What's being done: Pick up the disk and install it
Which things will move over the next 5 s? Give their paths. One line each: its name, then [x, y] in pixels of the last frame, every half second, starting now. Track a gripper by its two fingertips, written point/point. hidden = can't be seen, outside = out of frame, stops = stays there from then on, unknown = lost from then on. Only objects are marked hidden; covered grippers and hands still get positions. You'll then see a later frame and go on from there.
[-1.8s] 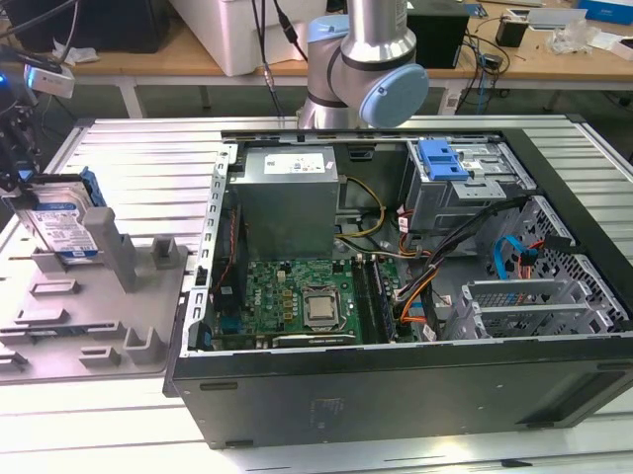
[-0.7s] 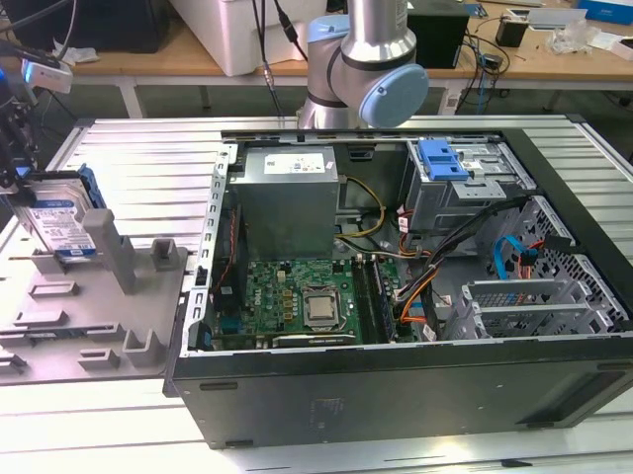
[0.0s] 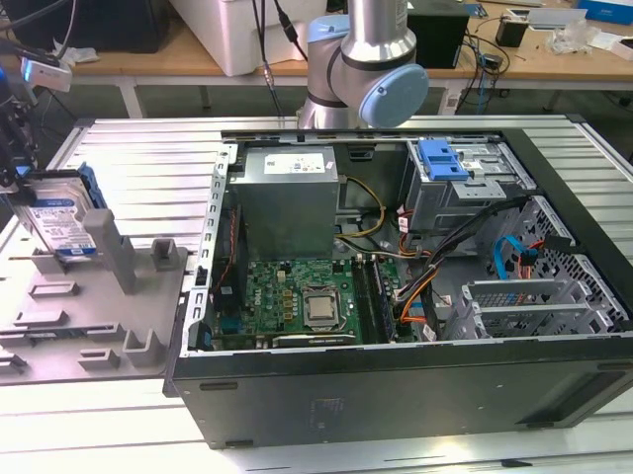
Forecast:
hard disk in blue caddy: [61, 216] [61, 216] [61, 215] [61, 214] [61, 214] [61, 213] [60, 212] [59, 209] [57, 206] [56, 203] [54, 198]
gripper: [35, 197]/[26, 210] [36, 196]/[27, 210] [37, 196]/[28, 209] [37, 196]/[28, 209] [37, 195]/[28, 209] [37, 195]/[28, 208] [36, 193]/[27, 207] [34, 190]/[25, 203] [32, 187]/[23, 200] [30, 183]/[20, 197] [27, 180]/[18, 193]

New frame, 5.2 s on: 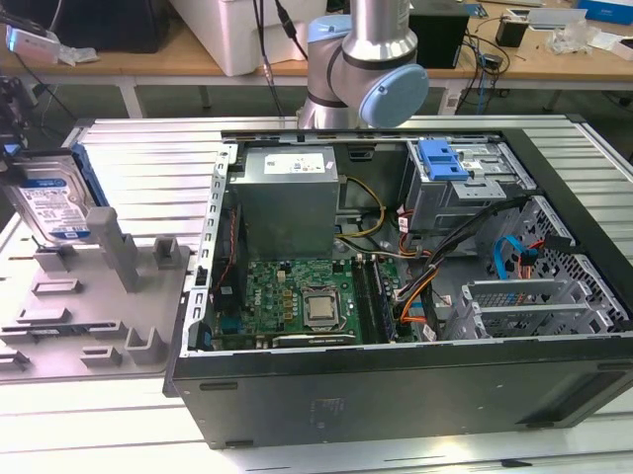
hard disk in blue caddy: [52, 197] [50, 193] [48, 191] [47, 188] [45, 184] [44, 181] [42, 177] [40, 173] [37, 168] [34, 163] [32, 159]
gripper: [26, 178]/[16, 191] [24, 174]/[14, 187] [22, 171]/[12, 184] [19, 167]/[9, 181] [17, 164]/[6, 177] [14, 160]/[4, 173] [12, 156]/[1, 169] [8, 150]/outside [5, 145]/outside [2, 141]/outside outside

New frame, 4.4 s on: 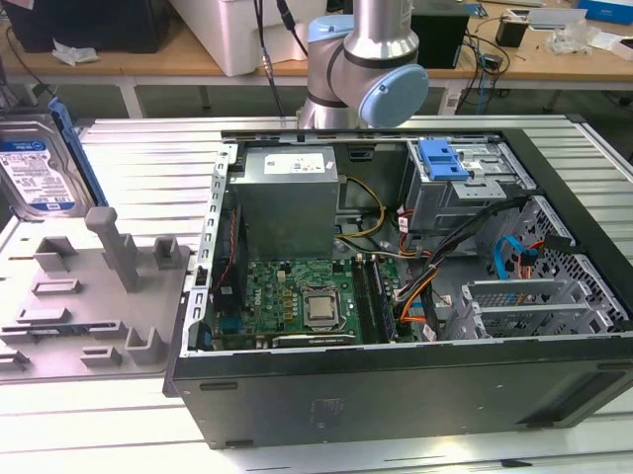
hard disk in blue caddy: [35, 164] [32, 160] [29, 154] [25, 148] [22, 141] [18, 134] [15, 128] [13, 125] [13, 124] [15, 123] [23, 123]
gripper: [2, 141]/outside outside outside outside outside outside outside outside outside outside outside

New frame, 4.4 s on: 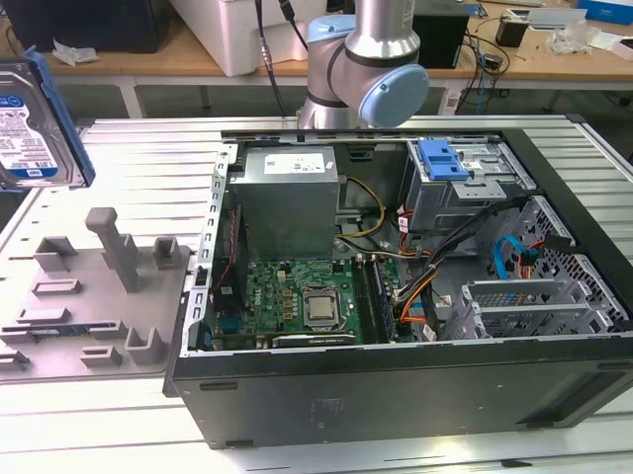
hard disk in blue caddy: [14, 123] [22, 123] [30, 123] [38, 123] [46, 122] [58, 120] [77, 118] [97, 116] [111, 116] [127, 117] [141, 119]
gripper: outside outside outside outside [8, 94]/outside [23, 92]/[10, 104] [44, 88]/[32, 100] [60, 85]/[49, 98] [76, 84]/[66, 97] [89, 85]/[80, 98] [104, 87]/[95, 100]

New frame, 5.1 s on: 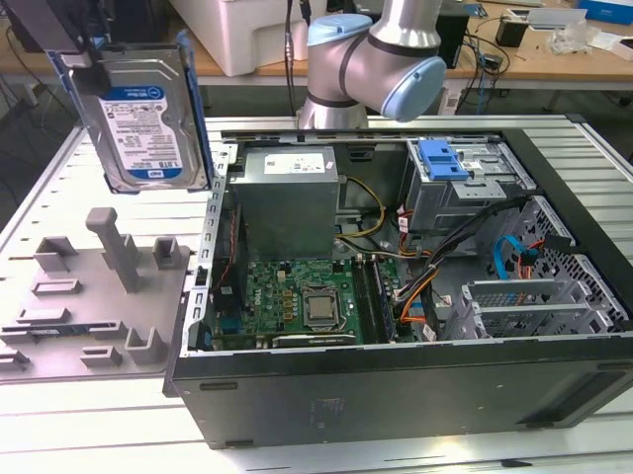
hard disk in blue caddy: [144, 119] [156, 121] [168, 123] [179, 125] [191, 127] [204, 129] [218, 132] [233, 135] [251, 138] [271, 141] [292, 146]
gripper: [110, 87]/[101, 100] [125, 88]/[117, 102] [138, 89]/[131, 103] [148, 90]/[142, 104] [158, 91]/[151, 105] [170, 93]/[164, 107] [183, 95]/[178, 109] [203, 97]/[199, 113] [221, 100]/[218, 116] [240, 103]/[238, 119] [266, 107]/[266, 123]

